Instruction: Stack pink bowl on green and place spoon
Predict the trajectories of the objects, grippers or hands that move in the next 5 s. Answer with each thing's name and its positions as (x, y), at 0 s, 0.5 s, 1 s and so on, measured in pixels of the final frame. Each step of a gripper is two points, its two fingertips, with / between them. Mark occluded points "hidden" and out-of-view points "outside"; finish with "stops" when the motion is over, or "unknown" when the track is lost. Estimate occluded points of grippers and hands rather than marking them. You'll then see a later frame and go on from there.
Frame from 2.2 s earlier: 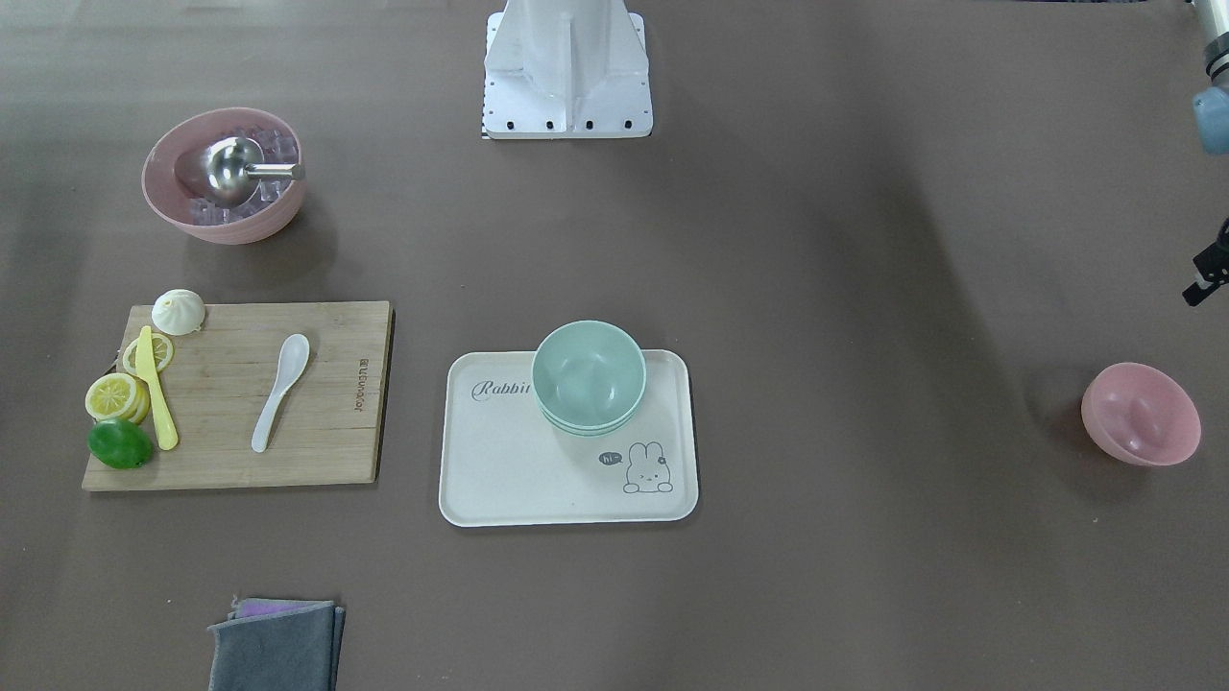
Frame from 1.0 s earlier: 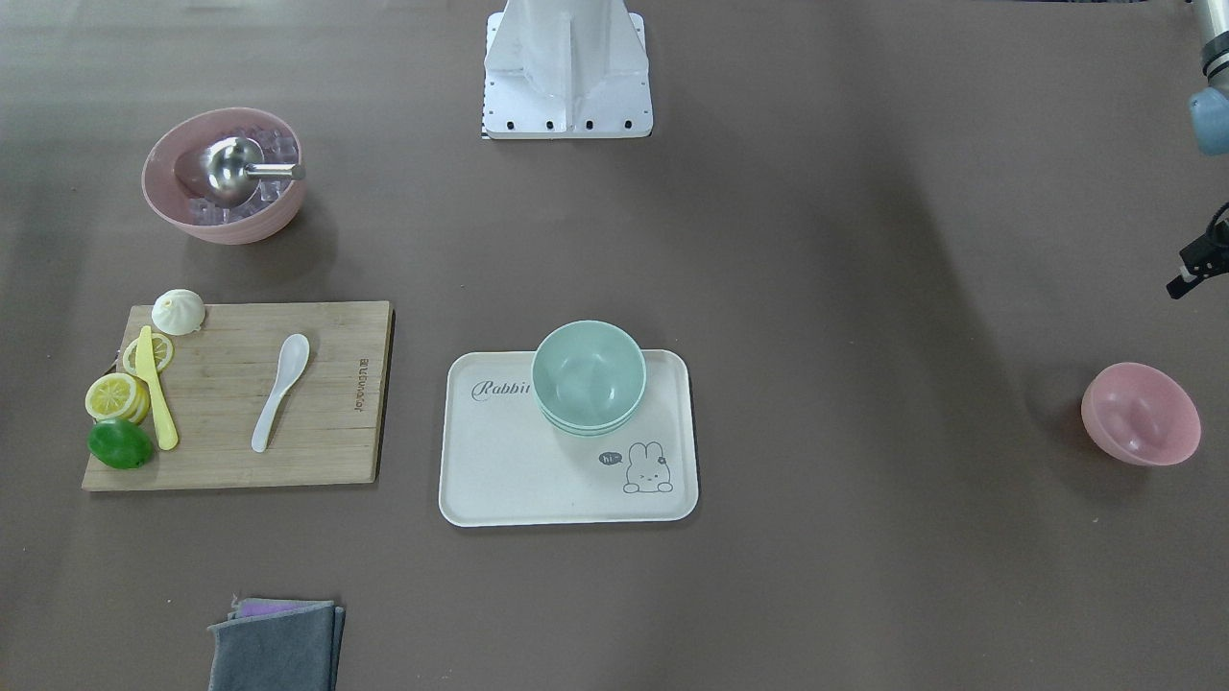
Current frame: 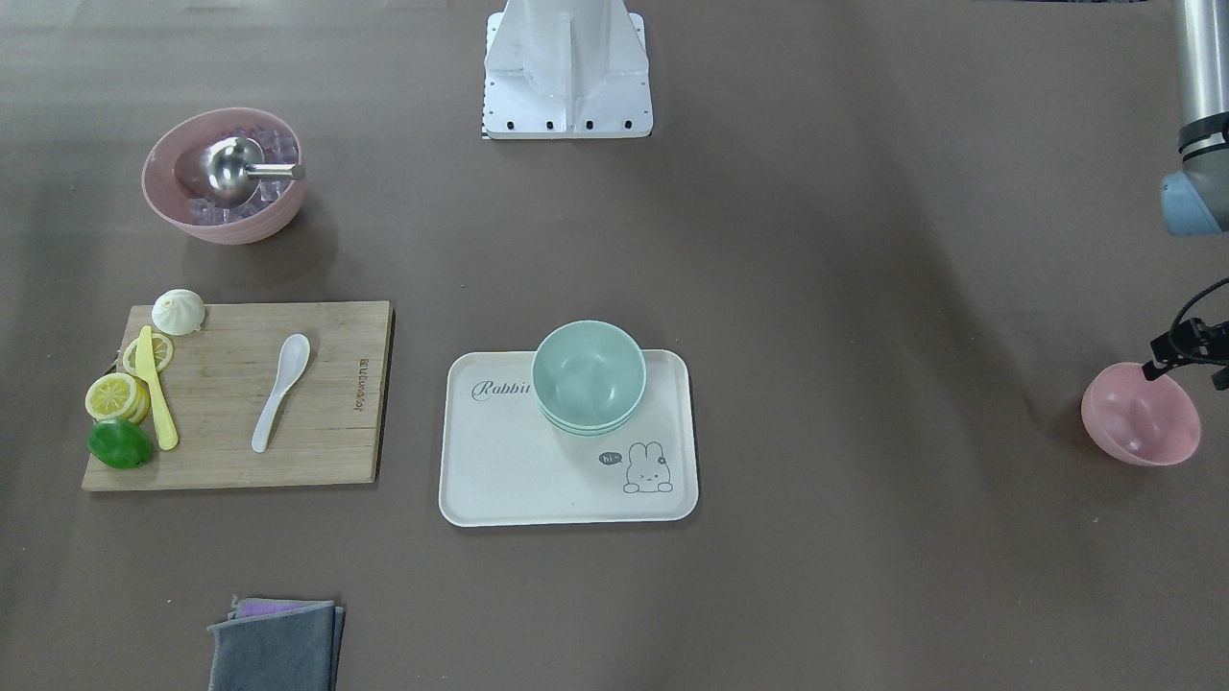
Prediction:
small pink bowl: (1141, 415) (1037, 404) (934, 393) (815, 380) (635, 362) (599, 361) stops
white spoon: (282, 386) (282, 386) (282, 386) (282, 386) (282, 386) (282, 386) (282, 386) (282, 386) (285, 387) (289, 389) (402, 381)
robot's left gripper: (1214, 383)/(1149, 373) (1176, 395)/(1129, 388) (1099, 424)/(1096, 424) (848, 377)/(845, 377) (675, 356)/(672, 356) (641, 349)/(638, 348) (637, 344)/(634, 344) (639, 344)/(635, 344) (674, 342)/(615, 340) (687, 341)/(617, 338) (830, 339)/(759, 327)
robot's right gripper: outside outside outside (137, 311)/(63, 327) (256, 330)/(185, 339) (278, 343)/(208, 350) (302, 361)/(233, 363) (314, 402)/(249, 399) (296, 411)/(266, 409) (288, 414)/(276, 413) (403, 410)/(391, 408)

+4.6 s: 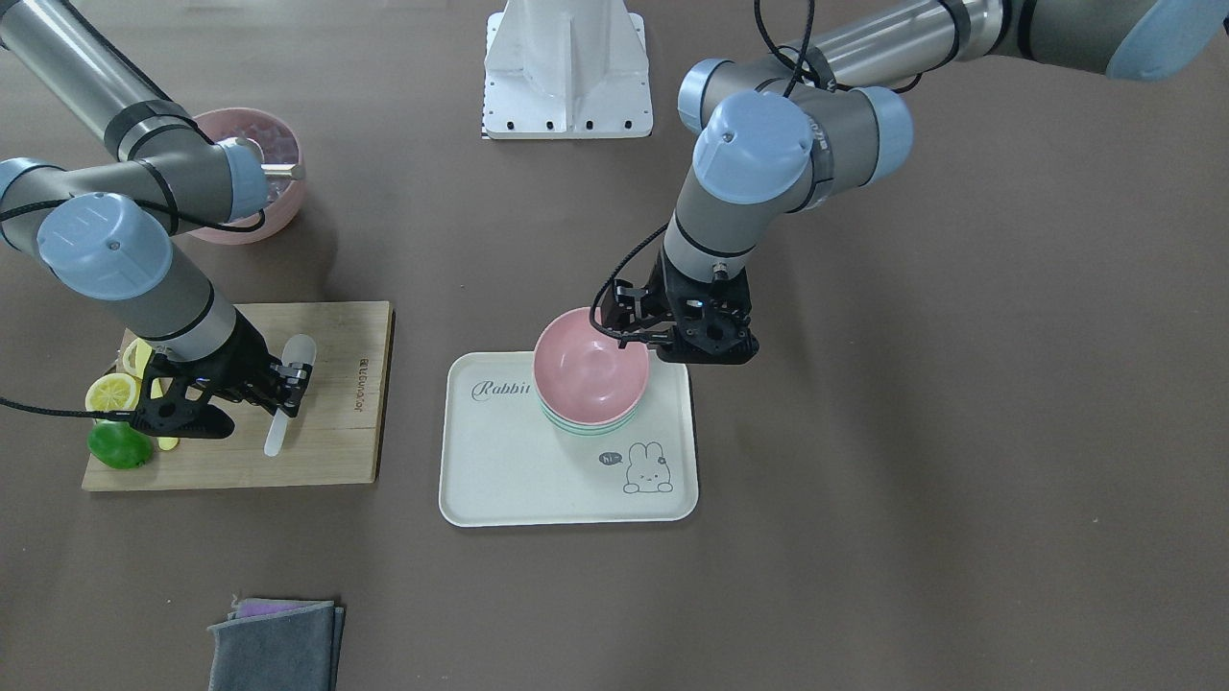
white spoon: (290, 390) (421, 381) (498, 384) (575, 387) (578, 393) (576, 399) stops
robot's left gripper: (698, 341)/(628, 337) (865, 340)/(794, 326) (955, 343)/(882, 325) (959, 344)/(886, 326) (1002, 350)/(928, 335) (1196, 315)/(1118, 294) outside/(1170, 258) outside/(1174, 258) outside/(1173, 259) outside/(1174, 261) outside/(1179, 266)
robot's right gripper: (296, 414)/(284, 413) (444, 404)/(432, 402) (585, 390)/(574, 387) (585, 392)/(562, 387) (386, 372)/(319, 367) outside outside outside outside stops

